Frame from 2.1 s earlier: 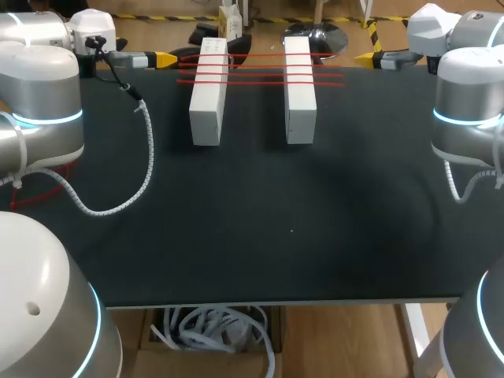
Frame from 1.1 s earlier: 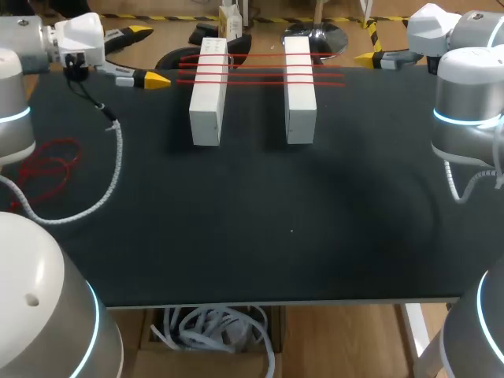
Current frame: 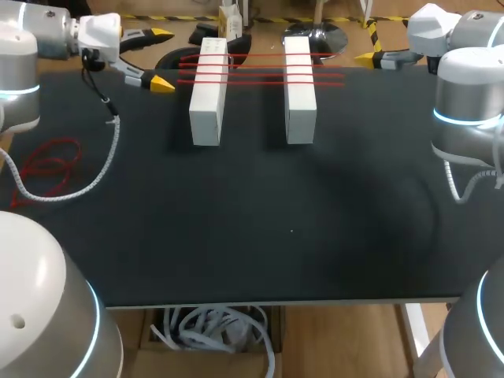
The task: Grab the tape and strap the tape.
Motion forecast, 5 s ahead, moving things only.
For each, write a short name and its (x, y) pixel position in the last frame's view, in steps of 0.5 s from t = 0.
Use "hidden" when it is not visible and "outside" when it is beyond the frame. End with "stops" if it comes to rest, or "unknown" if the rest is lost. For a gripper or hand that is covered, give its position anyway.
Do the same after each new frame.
red zip tie: (261, 83) (261, 83) (261, 83) (261, 83) (261, 83) (261, 83) (261, 83) (261, 83) (262, 83) (266, 78) (269, 72)
robot's left gripper: (174, 60) (173, 62) (176, 69) (177, 75) (177, 76) (178, 77) (177, 79) (177, 81) (178, 79) (185, 71) (190, 57)

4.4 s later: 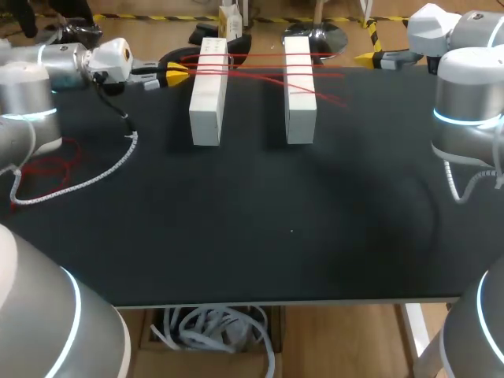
red zip tie: (266, 79) (267, 73) (275, 69) (283, 65) (292, 59) (306, 59) (317, 60) (317, 54) (315, 54) stops
robot's left gripper: (183, 72) (187, 57) (189, 52) (192, 42) (202, 45) (215, 59) (217, 63) (212, 58) (212, 48) stops

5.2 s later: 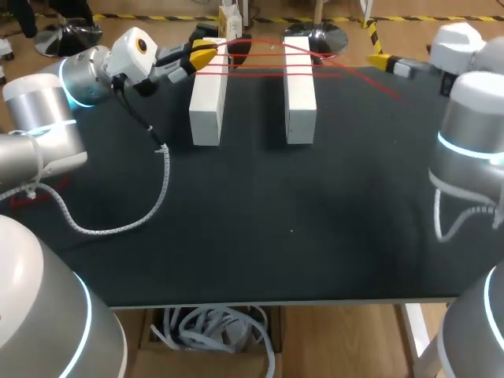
robot's right gripper: (401, 54) (423, 67) (409, 85) (390, 92) (379, 77) (382, 77) (391, 66) (385, 66) stops

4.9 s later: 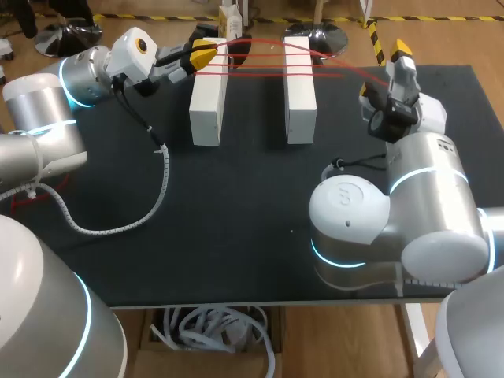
red zip tie: (314, 52) (316, 51) (317, 50) (318, 49) (319, 49) (319, 48) (319, 49) (321, 44) (324, 34) stops
robot's left gripper: (211, 49) (211, 49) (211, 49) (211, 49) (211, 49) (211, 49) (211, 49) (215, 51) (224, 52) (224, 51) (235, 39)

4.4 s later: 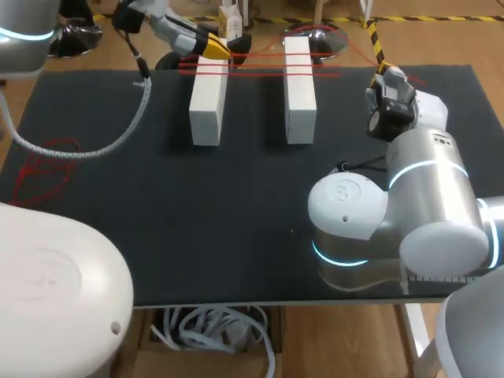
red zip tie: (324, 34) (326, 34) (328, 33) (330, 33) (330, 33) (331, 33) (344, 64) (339, 67) (333, 70) (324, 76) (317, 78)
robot's left gripper: (224, 51) (232, 42) (239, 39) (242, 35) stops
robot's right gripper: (383, 70) (383, 70) (383, 70) (383, 70) (383, 70) (384, 72) (408, 48) (414, 34) (417, 31) (389, 33) (374, 35)

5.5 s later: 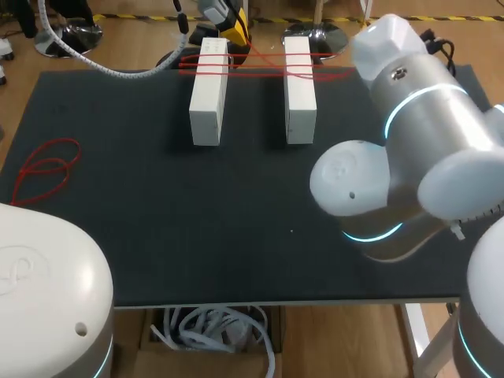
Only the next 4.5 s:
red zip tie: (313, 74) (324, 73) (332, 70) (334, 66) (334, 67) (322, 67) (312, 69) (300, 66) (289, 59) (288, 57)
robot's right gripper: (372, 29) (387, 47) (398, 45) (396, 43) (396, 43) (381, 26) (349, 30) (336, 34) (325, 26) (328, 20)

